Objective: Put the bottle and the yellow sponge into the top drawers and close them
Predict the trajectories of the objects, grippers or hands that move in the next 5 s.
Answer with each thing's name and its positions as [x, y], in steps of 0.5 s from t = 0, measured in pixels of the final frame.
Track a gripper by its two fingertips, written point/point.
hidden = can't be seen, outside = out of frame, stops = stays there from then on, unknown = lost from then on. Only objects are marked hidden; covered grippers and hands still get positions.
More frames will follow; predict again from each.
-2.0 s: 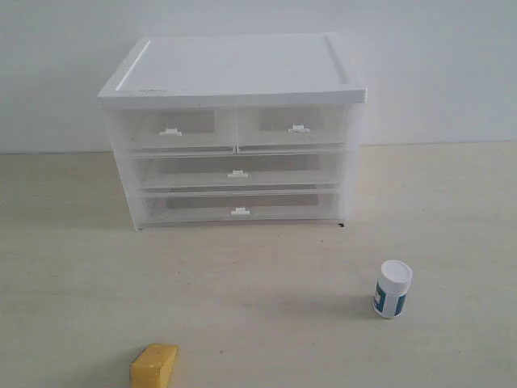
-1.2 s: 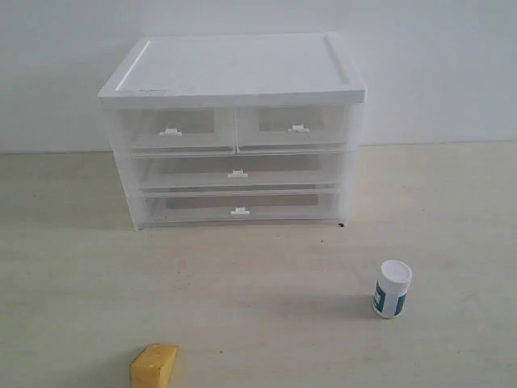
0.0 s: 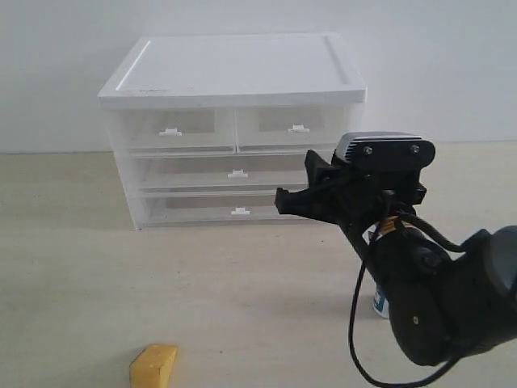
small clear plastic drawer: [294, 126] [294, 126] [294, 126] [294, 126] [298, 132] [306, 149] [311, 161] stops
robot's right gripper: [311, 158]/[334, 157] [283, 141]/[332, 140] [276, 134]/[324, 134] [291, 133]/[311, 134] [295, 142]/[315, 141] [301, 177]/[324, 176] [296, 197]/[334, 195] [281, 229]/[349, 224] [266, 319]/[269, 315] [321, 350]/[321, 350] [450, 240]/[450, 240]

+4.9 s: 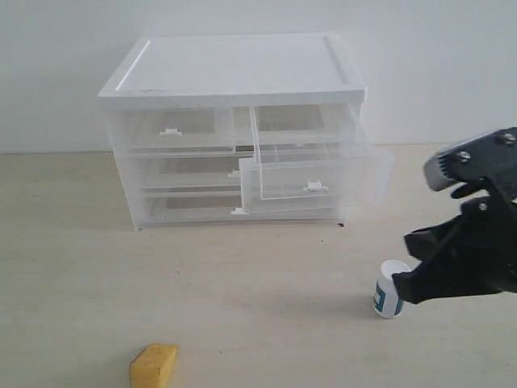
white bottle with teal label: [392, 289] [392, 289] [392, 289] [392, 289] hidden hidden [384, 277] [375, 237] [352, 170] [304, 133] [290, 147]
robot's right gripper: [415, 242]/[415, 242] [463, 239]/[463, 239] [387, 306]/[441, 284] [349, 288]/[408, 269] [338, 281]/[391, 264] [361, 277]/[387, 270] [363, 274]/[389, 264] [327, 242]/[354, 227] [316, 120]/[343, 127] [294, 101]/[314, 120] [284, 83]/[314, 126]

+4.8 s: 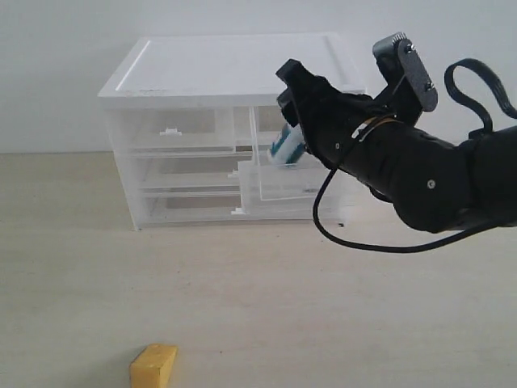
white bottle with teal label: [292, 141] [287, 159] [286, 162] [286, 162] [304, 154] [312, 152] [306, 141] [299, 140] [297, 157] [288, 162] [288, 162]
robot's right gripper: [286, 98]/[309, 126] [279, 62]/[324, 72] [274, 101]/[282, 97] [262, 146]/[310, 128] [290, 133]/[337, 109] [302, 141]/[335, 126] [301, 137]/[324, 127] [296, 112]/[319, 118] [295, 109]/[327, 127] [300, 105]/[324, 111] [265, 126]/[265, 126]

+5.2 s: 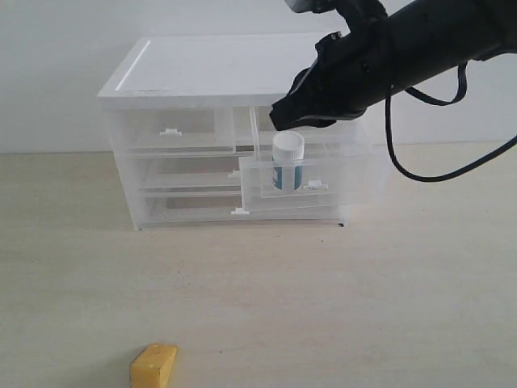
white bottle with teal label: [288, 162] [309, 168] [321, 171] [320, 170] [317, 163] [310, 133] hidden [306, 121] stops
small clear plastic drawer: [311, 159] [311, 159] [311, 159] [310, 158] [305, 154] [296, 136] [294, 128] stops
robot's right gripper: [275, 119]/[276, 119] [313, 124]/[313, 124] [331, 98]/[331, 98] [320, 199]/[320, 199] [302, 172]/[302, 171] [292, 139]/[292, 139] [286, 118]/[286, 118] [290, 120]/[290, 120] [408, 143]/[408, 143] outside outside

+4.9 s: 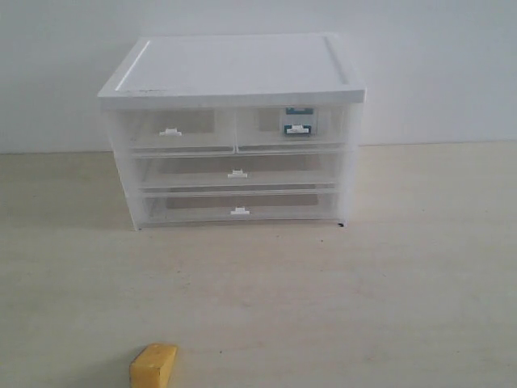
robot's left gripper: outside outside outside outside outside outside outside outside outside [4, 75]/[8, 75] [89, 134]/[93, 135]

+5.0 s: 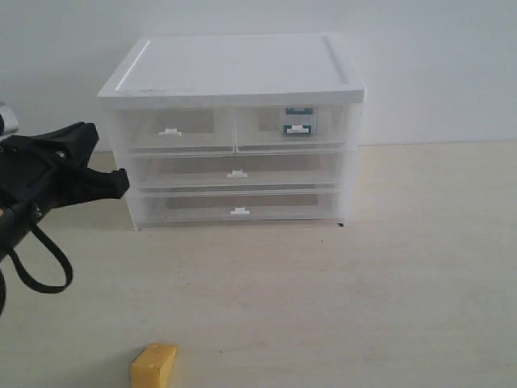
small clear plastic drawer: [175, 129] [175, 129] [175, 129] [175, 129] [175, 129] [175, 129] [173, 132] [166, 143] [162, 153] [154, 163] [154, 163]
robot's left gripper: [89, 134]/[93, 135] [153, 155]/[185, 161] [144, 144]/[201, 153] [141, 141]/[194, 144] [142, 123]/[187, 122] [159, 130]/[181, 131] [158, 133]/[181, 135] [152, 156]/[177, 158] [142, 179]/[169, 181] [125, 179]/[185, 184] [117, 237]/[176, 251]

